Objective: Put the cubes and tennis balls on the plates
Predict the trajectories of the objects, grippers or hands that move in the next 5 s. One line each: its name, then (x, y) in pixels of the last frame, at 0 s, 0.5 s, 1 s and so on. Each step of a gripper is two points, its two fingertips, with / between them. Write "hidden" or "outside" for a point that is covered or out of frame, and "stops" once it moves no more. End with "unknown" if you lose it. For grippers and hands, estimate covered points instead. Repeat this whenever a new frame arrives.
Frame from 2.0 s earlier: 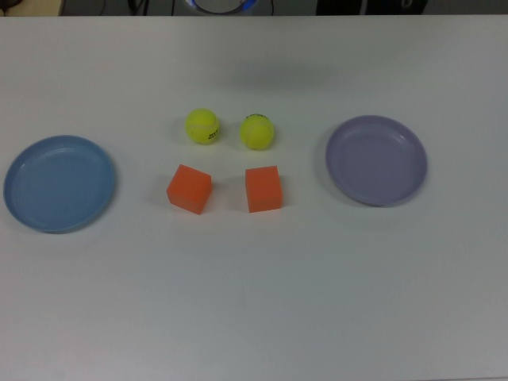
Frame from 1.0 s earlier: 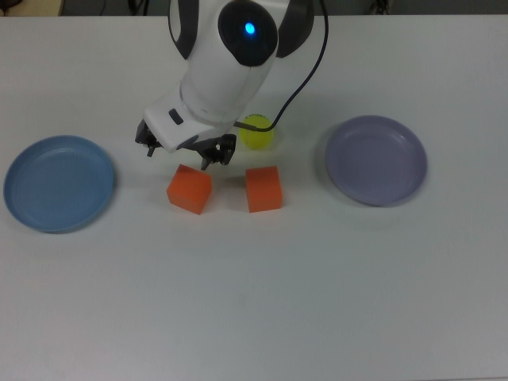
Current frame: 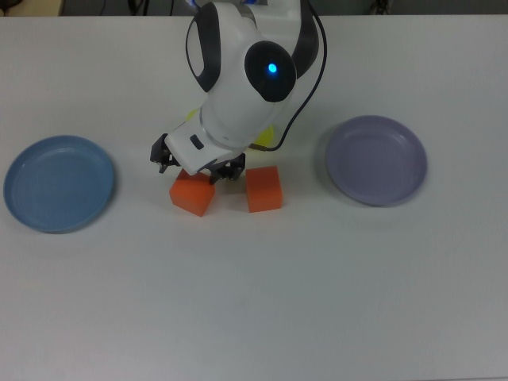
orange cube: (193, 192) (193, 192) (193, 192) (189, 190) (166, 194) (71, 178) (47, 181) stops
gripper: (166, 170)/(211, 180) (179, 181)/(225, 189) (177, 187)/(220, 197) (168, 185)/(209, 193) (161, 188)/(193, 198) (51, 162)/(86, 181) (41, 157)/(86, 182) (102, 140)/(149, 160) (200, 83)/(242, 92) (229, 94)/(265, 95) (233, 117)/(266, 115)

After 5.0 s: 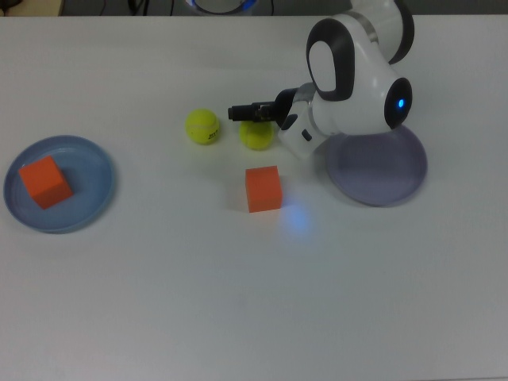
orange cube: (264, 189) (264, 189) (264, 189) (264, 189) (264, 189) (264, 189) (264, 189) (260, 189) (251, 189) (209, 187) (102, 160)
yellow tennis ball: (257, 132) (250, 137) (279, 138) (369, 156) (355, 171) (347, 168) stops
gripper: (233, 115)/(267, 113) (233, 131)/(260, 129) (260, 134)/(283, 131) (350, 155)/(370, 151) (356, 152)/(382, 149) (327, 159)/(361, 161) (259, 183)/(298, 190) (242, 186)/(279, 192) (235, 186)/(264, 191) (193, 180)/(225, 191) (91, 148)/(123, 165)

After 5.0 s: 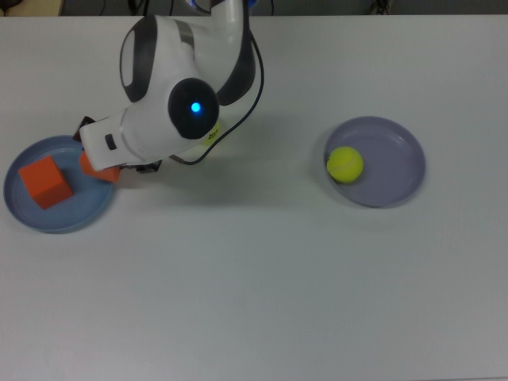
orange cube: (102, 160) (87, 159) (83, 159) stops
yellow tennis ball: (202, 126) (202, 126) (202, 126) (202, 126) (202, 126) (196, 126) (190, 131) (275, 147) (377, 131) (379, 128) (370, 136)
gripper: (91, 148)/(123, 165) (72, 144)/(106, 162) (78, 129)/(124, 152) (166, 72)/(211, 79) (183, 88)/(221, 86) (170, 125)/(205, 122) (172, 131)/(198, 129) (252, 153)/(279, 149) (358, 136)/(382, 135) (365, 128)/(391, 127) (355, 88)/(390, 94)

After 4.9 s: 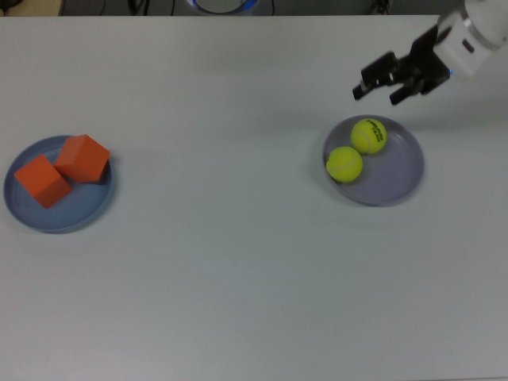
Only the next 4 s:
yellow tennis ball: (368, 137) (382, 133) (383, 131) stops
gripper: (357, 98)/(391, 103) (266, 23)/(321, 32) (159, 1)/(223, 14) outside/(187, 4) outside/(189, 5) outside outside outside outside

